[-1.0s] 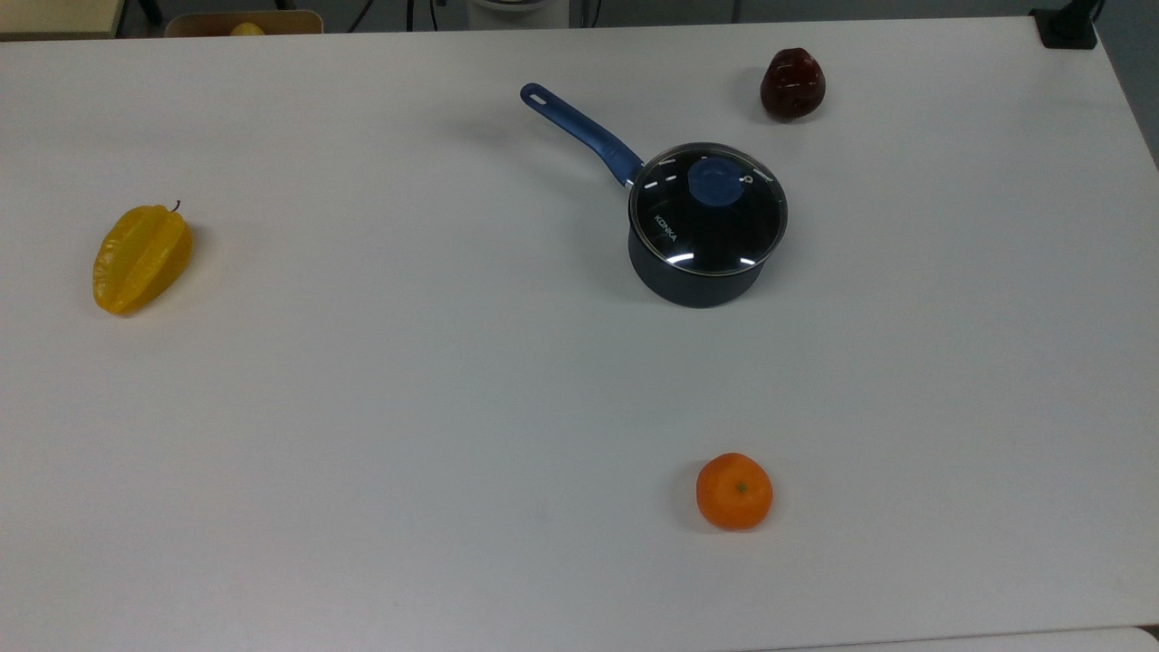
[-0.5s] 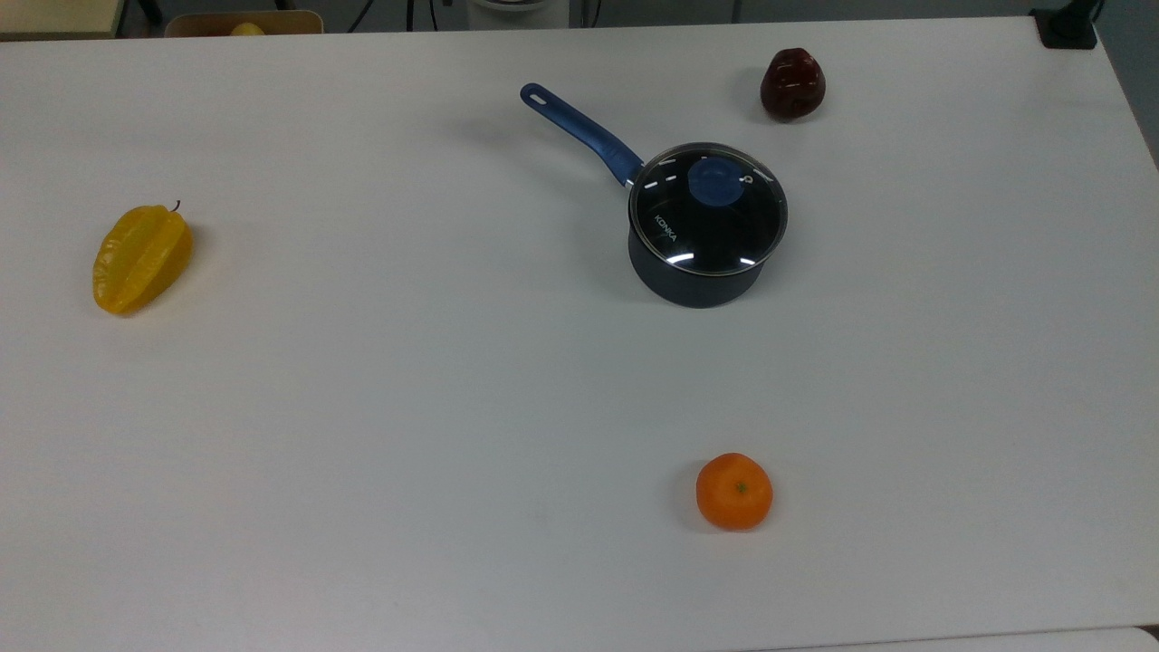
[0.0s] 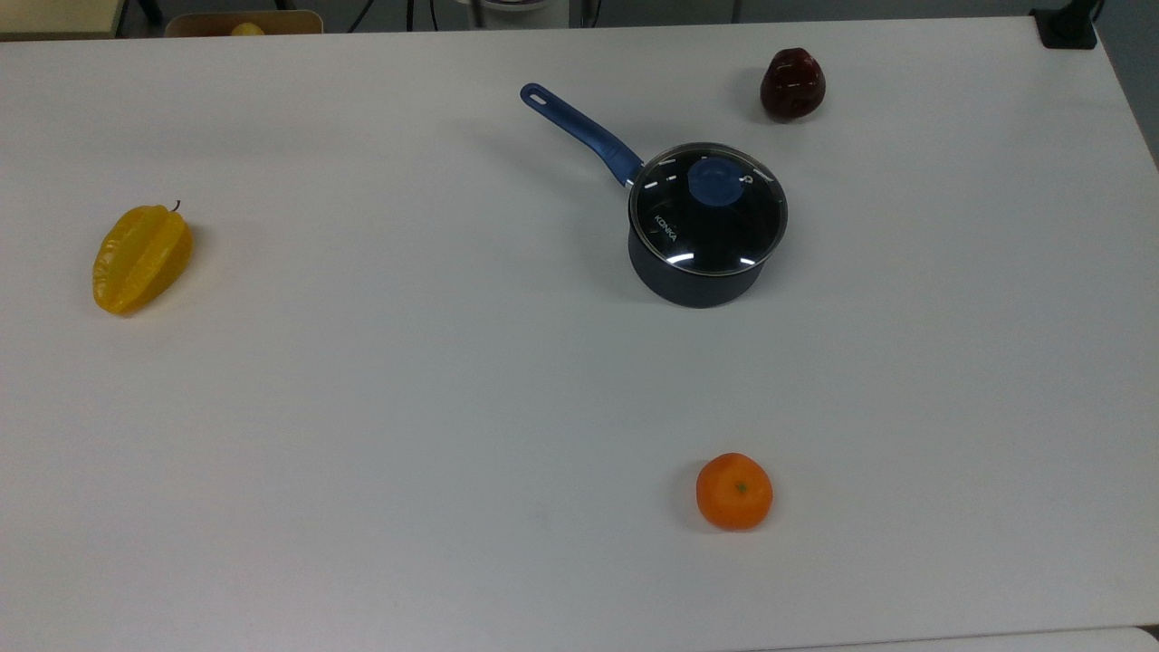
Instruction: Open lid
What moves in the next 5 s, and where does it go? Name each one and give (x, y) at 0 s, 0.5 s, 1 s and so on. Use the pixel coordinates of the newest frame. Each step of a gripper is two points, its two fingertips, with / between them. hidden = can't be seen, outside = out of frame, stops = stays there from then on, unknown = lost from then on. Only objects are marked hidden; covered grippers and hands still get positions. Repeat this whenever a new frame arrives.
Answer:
glass lid with blue knob: (708, 206) (708, 206) (708, 206) (708, 206) (708, 206) (706, 206) (708, 205) (700, 175) (515, 203) (408, 247) (417, 277)
gripper: (480, 21)/(578, 13) (624, 95)/(712, 79) (659, 152)/(740, 133) (673, 184)/(749, 170) (678, 191)/(747, 182) (687, 193)/(744, 185) (692, 192)/(743, 185) (686, 155)/(743, 151) (481, 177)/(539, 184) (379, 227)/(430, 236) (389, 259)/(438, 267)

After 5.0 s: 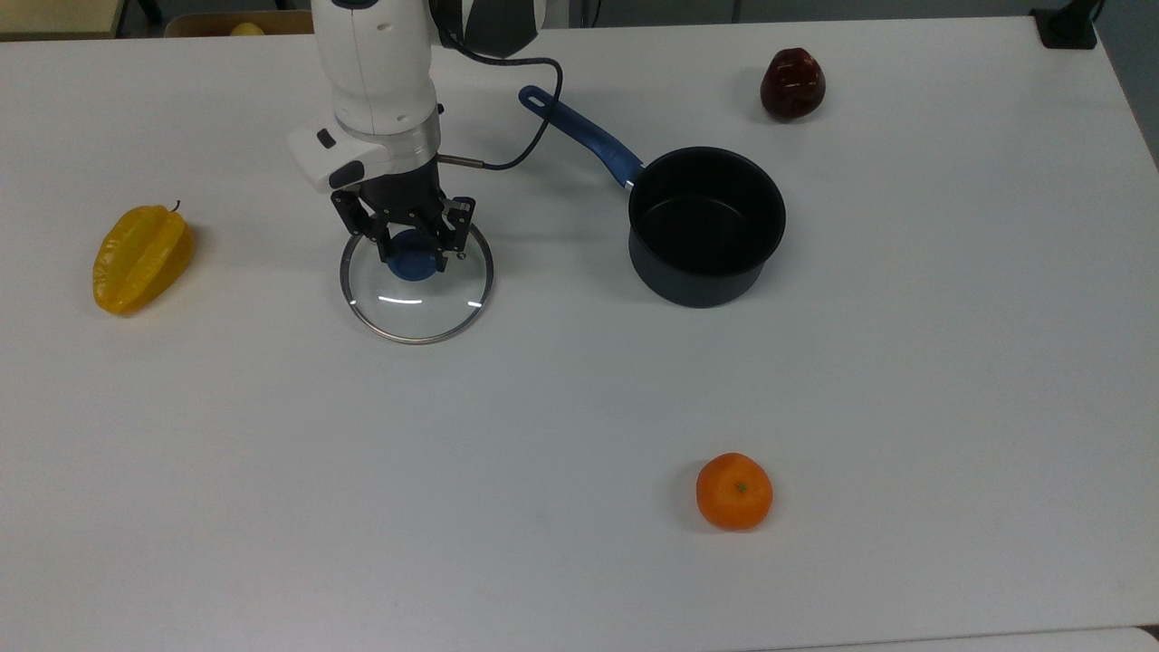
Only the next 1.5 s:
gripper: (389, 259)/(438, 267) (390, 254)/(438, 262) (371, 241)/(447, 254) (371, 206)/(456, 219)

